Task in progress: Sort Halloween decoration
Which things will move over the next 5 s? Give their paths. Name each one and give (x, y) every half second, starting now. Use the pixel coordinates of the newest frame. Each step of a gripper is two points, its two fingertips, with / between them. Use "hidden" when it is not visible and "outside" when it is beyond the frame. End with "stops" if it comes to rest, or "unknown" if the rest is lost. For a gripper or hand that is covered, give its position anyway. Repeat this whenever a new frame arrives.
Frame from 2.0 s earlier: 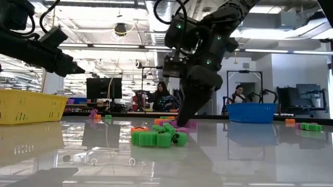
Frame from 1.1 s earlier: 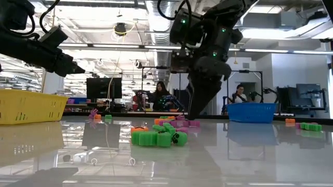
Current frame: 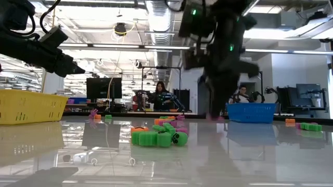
purple Halloween toy: (215, 118) (229, 122) stops
purple Halloween toy: (300, 126) (300, 126) (300, 126) (300, 126) (300, 126) (300, 126) (300, 126) (300, 126) (301, 126) (256, 91) (242, 92)
robot's right gripper: (211, 116)/(210, 116) (234, 82)/(234, 82) (239, 89)/(239, 90) (252, 111)/(252, 111) (305, 104)/(303, 105) (308, 108)/(300, 108) (315, 124)/(306, 122) (324, 137)/(312, 133) (310, 127)/(307, 126) (254, 88)/(253, 88) (247, 99)/(247, 97)

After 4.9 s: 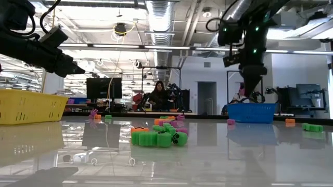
small green Halloween toy: (164, 118) (164, 118) (164, 118) (164, 117) (164, 117) (163, 117) (163, 117) (163, 117) (163, 117) (163, 117) (152, 110)
robot's right gripper: (247, 97)/(247, 96) (244, 100)/(244, 97) (187, 84)/(191, 85) (164, 99)/(170, 98) (167, 120)/(173, 119) (170, 121)/(172, 121) (162, 106)/(162, 106) (148, 90)/(149, 90) (156, 106)/(165, 106) (154, 123)/(165, 122) (160, 122)/(162, 122)

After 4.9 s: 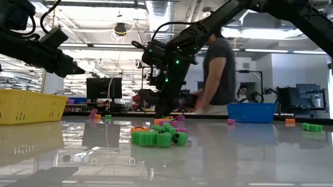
small green Halloween toy: (163, 117) (108, 78) (74, 55) hidden hidden hidden hidden hidden hidden hidden hidden
robot's right gripper: (161, 123)/(164, 122) (123, 95)/(125, 96) (37, 21)/(41, 25) outside (35, 69)/(40, 72) (37, 70)/(48, 79) (149, 76)/(149, 81) (196, 84)/(183, 89) (200, 137)/(180, 130) (171, 147)/(160, 138) (169, 139)/(166, 136)

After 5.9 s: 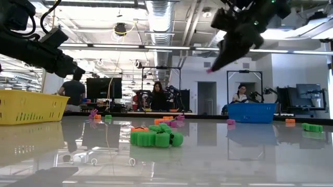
purple Halloween toy: (210, 71) (111, 18) (144, 43) (208, 81) (239, 95) hidden hidden hidden hidden hidden hidden
robot's right gripper: (210, 71)/(209, 71) (114, 16)/(114, 19) (114, 50)/(114, 52) (218, 81)/(216, 81) (239, 94)/(240, 94) (243, 96)/(247, 95) (217, 79)/(217, 84) (158, 97)/(162, 97) (156, 120)/(160, 119) (157, 138)/(161, 135) (162, 123)/(163, 123)

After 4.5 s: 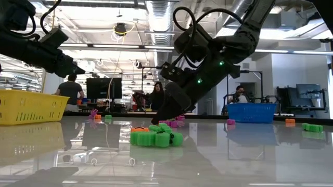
orange Halloween toy: hidden hidden (120, 62) (25, 6) hidden hidden hidden hidden hidden hidden hidden
robot's right gripper: (157, 138)/(161, 135) (162, 123)/(163, 123) (123, 62)/(125, 64) outside outside outside outside outside outside/(110, 23) (262, 23)/(242, 45) outside/(330, 78)

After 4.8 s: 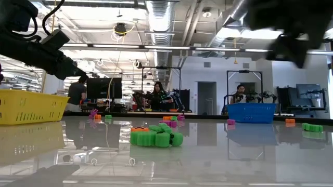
green hand-shaped toy: (166, 135) (166, 135) (166, 135) (166, 135) (166, 135) (175, 133) (185, 132) (178, 128) (159, 117) (101, 48) (53, 55)
robot's right gripper: (317, 48)/(302, 68) (316, 80)/(297, 93) (195, 38)/(179, 60) (155, 117)/(158, 121) (157, 117)/(161, 123) (176, 106)/(176, 104) (178, 135)/(176, 127) (176, 138)/(175, 132) (154, 119)/(155, 118) (94, 51)/(97, 52) (46, 48)/(50, 51)

